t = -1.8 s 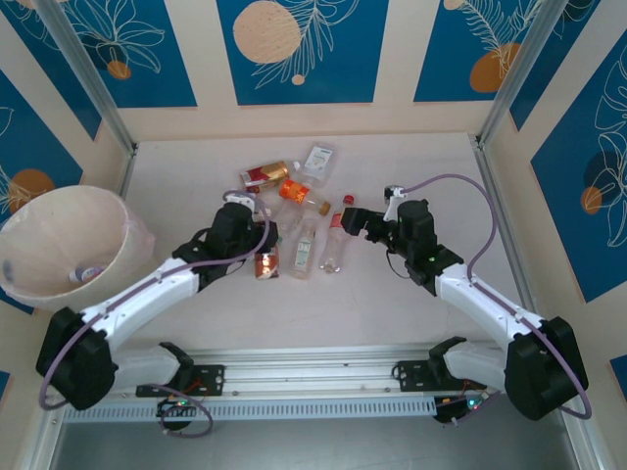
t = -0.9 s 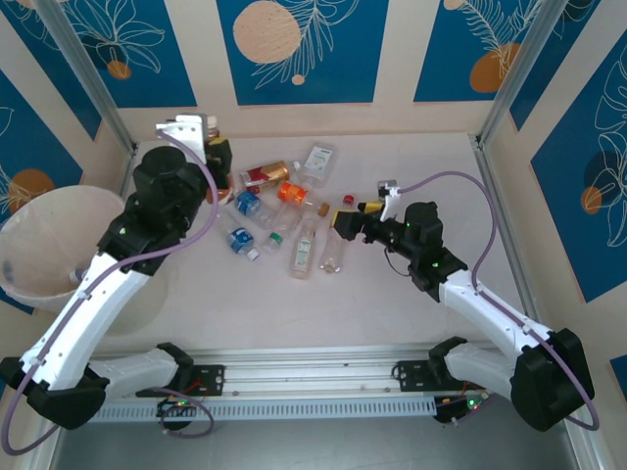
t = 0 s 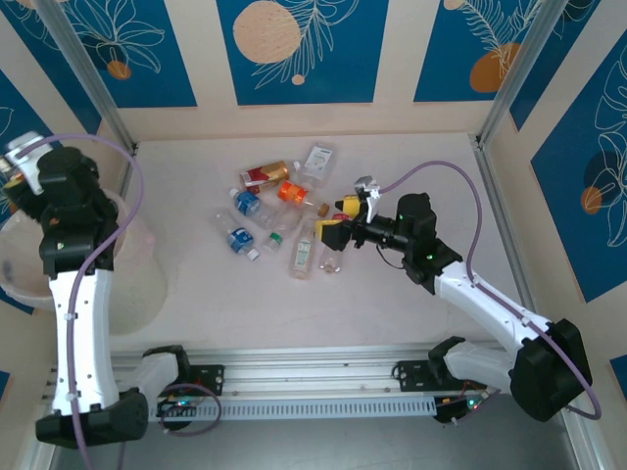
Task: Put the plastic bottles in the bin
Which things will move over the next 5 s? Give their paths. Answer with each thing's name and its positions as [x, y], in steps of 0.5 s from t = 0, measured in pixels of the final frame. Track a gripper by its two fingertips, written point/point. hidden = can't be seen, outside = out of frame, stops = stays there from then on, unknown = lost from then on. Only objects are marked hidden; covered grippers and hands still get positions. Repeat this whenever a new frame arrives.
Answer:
brown-label bottle with white cap: [47, 196] [31, 245] hidden [81, 281] stops
red-label bottle with red cap: [337, 236] [337, 236] [337, 236] [337, 236] [337, 236] [337, 235] [338, 233] [346, 219] [331, 204] [312, 206] [295, 211]
robot's left gripper: [15, 184]/[31, 174] outside/[11, 223] [15, 219]/[55, 187] [99, 183]/[141, 164] [176, 176]/[211, 165] [194, 170]/[224, 163] [204, 169]/[230, 160] [232, 175]/[257, 168] [282, 183]/[301, 178] [289, 172]/[305, 166] [293, 167]/[298, 166]
robot's right gripper: [317, 223]/[335, 204] [312, 226]/[330, 207] [312, 225]/[331, 206] [333, 215]/[362, 216] [333, 236]/[362, 245] [325, 251]/[352, 258] [332, 252]/[351, 257] [342, 247]/[360, 251] [327, 236]/[342, 234] [307, 241]/[319, 234] [299, 245]/[310, 237]

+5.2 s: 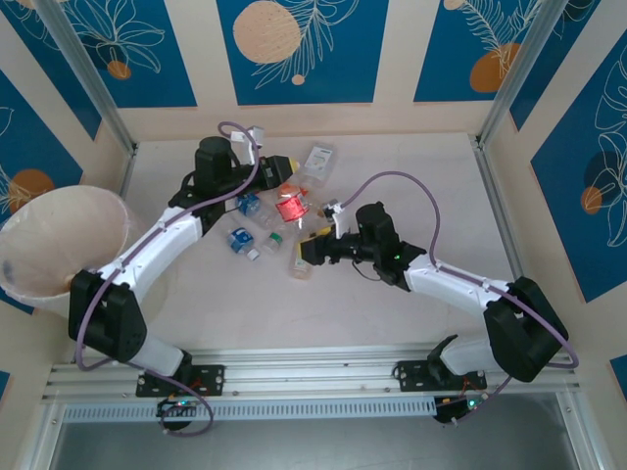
red-label bottle with red cap: [293, 211] [256, 208] [184, 186] [143, 202] [101, 219] hidden hidden [87, 258] stops
robot's left gripper: [290, 167]/[296, 165] [249, 158]/[259, 158] [160, 130]/[175, 131] [22, 124]/[42, 117] [34, 175]/[49, 166] [73, 217]/[112, 192] [108, 178]/[143, 156] [211, 164]/[250, 163] [269, 206]/[306, 212] [287, 239]/[318, 245] [295, 250]/[311, 253]
robot's right gripper: [297, 245]/[310, 236] [321, 216]/[349, 204] [355, 206]/[387, 211] [349, 210]/[379, 217] [348, 208]/[378, 214] [348, 207]/[378, 214] [347, 211]/[377, 217] [347, 214]/[377, 221] [358, 214]/[389, 224] [362, 217]/[392, 227] [363, 217]/[394, 228]

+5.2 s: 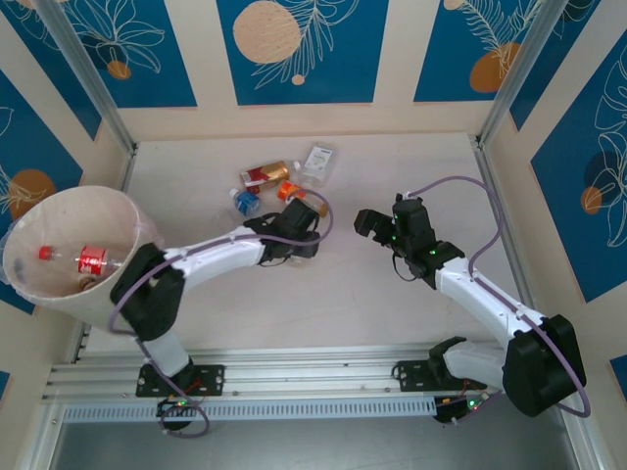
clear bottle with white and green label: [302, 236] [260, 202] [206, 164] [105, 175] [54, 222] [54, 245] [67, 248] [82, 240] stops
robot's left gripper: [294, 238]/[311, 242] [270, 198]/[289, 202] [202, 161]/[227, 162] [89, 170]/[111, 154] [36, 234]/[54, 212] [36, 269]/[52, 247] [30, 282]/[60, 239] [70, 246]/[107, 213] [152, 196]/[183, 181] [190, 194]/[212, 188] [225, 195]/[245, 192]
robot's right gripper: [363, 217]/[394, 228] [362, 218]/[393, 228] [360, 218]/[390, 230] [357, 217]/[387, 229] [350, 215]/[379, 226] [346, 209]/[375, 220] [344, 210]/[374, 221] [331, 212]/[360, 220] [311, 208]/[334, 196] [312, 213]/[325, 196] [324, 219]/[330, 210]

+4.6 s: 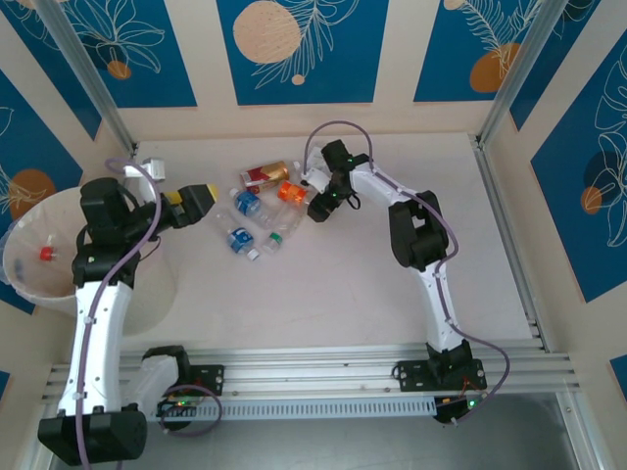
orange-label bottle with gold cap: [302, 197] [309, 192] [323, 194] [319, 208] [307, 216] [304, 219] [294, 219] [268, 213] [192, 200] [116, 186] [117, 208]
robot's left gripper: [195, 194]/[216, 189] [228, 195]/[249, 192] [261, 194]/[283, 192] [290, 195]/[309, 190] [304, 192]/[317, 189] [302, 197]/[314, 195] [292, 194]/[305, 194] [261, 184]/[278, 187] [160, 173]/[186, 174] [82, 162]/[110, 150] [42, 210]/[61, 190]
robot's right gripper: [314, 216]/[325, 200] [327, 219]/[333, 210] [335, 216]/[345, 208] [321, 240]/[328, 235] [307, 243]/[313, 237] [304, 242]/[316, 228] [339, 220]/[368, 209] [372, 214]/[402, 216] [373, 211]/[402, 216] [366, 210]/[394, 216] [364, 209]/[392, 214]

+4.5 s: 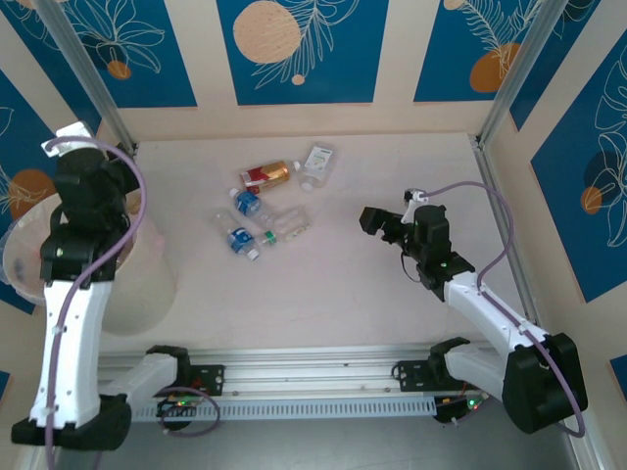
orange-label bottle with gold cap: [116, 186] [117, 208] [118, 231] [120, 249] hidden [120, 249] [120, 249] hidden [120, 249] hidden hidden
dark-blue-label bottle with white cap: [235, 235] [235, 235] [235, 235] [235, 235] [235, 235] [235, 235] [235, 235] [234, 234] [232, 221] [223, 201] [194, 187]
robot's left gripper: [82, 162]/[110, 150] [42, 210]/[61, 190] [61, 212]/[88, 176] [128, 176]/[165, 155] [214, 170]/[254, 165] [215, 212]/[249, 201] [211, 233]/[240, 215] [219, 237]/[239, 222] [225, 213]/[231, 209] [222, 191]/[231, 187] [188, 161]/[199, 157]

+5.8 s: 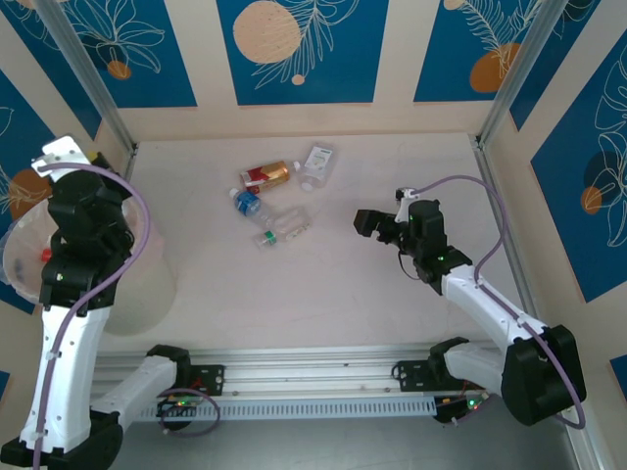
dark-blue-label bottle with white cap: [106, 182] [60, 216] [40, 251] [45, 269] stops
light-blue-label water bottle: [254, 208] [254, 208] [254, 208] [254, 208] [254, 208] [254, 208] [254, 208] [254, 208] [250, 208] [243, 204] [236, 180]
robot's left gripper: [69, 167]/[87, 158] [21, 197]/[40, 190] [1, 216]/[53, 200] [52, 201]/[102, 182] [185, 156]/[228, 150] [228, 189]/[259, 172] [239, 200]/[264, 179] [242, 212]/[262, 192] [246, 211]/[259, 198] [234, 211]/[248, 200] [230, 176]/[248, 170]
robot's right gripper: [359, 213]/[388, 217] [351, 210]/[379, 214] [345, 208]/[373, 210] [343, 208]/[371, 210] [347, 211]/[376, 212] [354, 218]/[384, 221] [355, 226]/[384, 229] [349, 222]/[378, 225] [346, 225]/[376, 226] [346, 219]/[376, 220] [352, 211]/[381, 213]

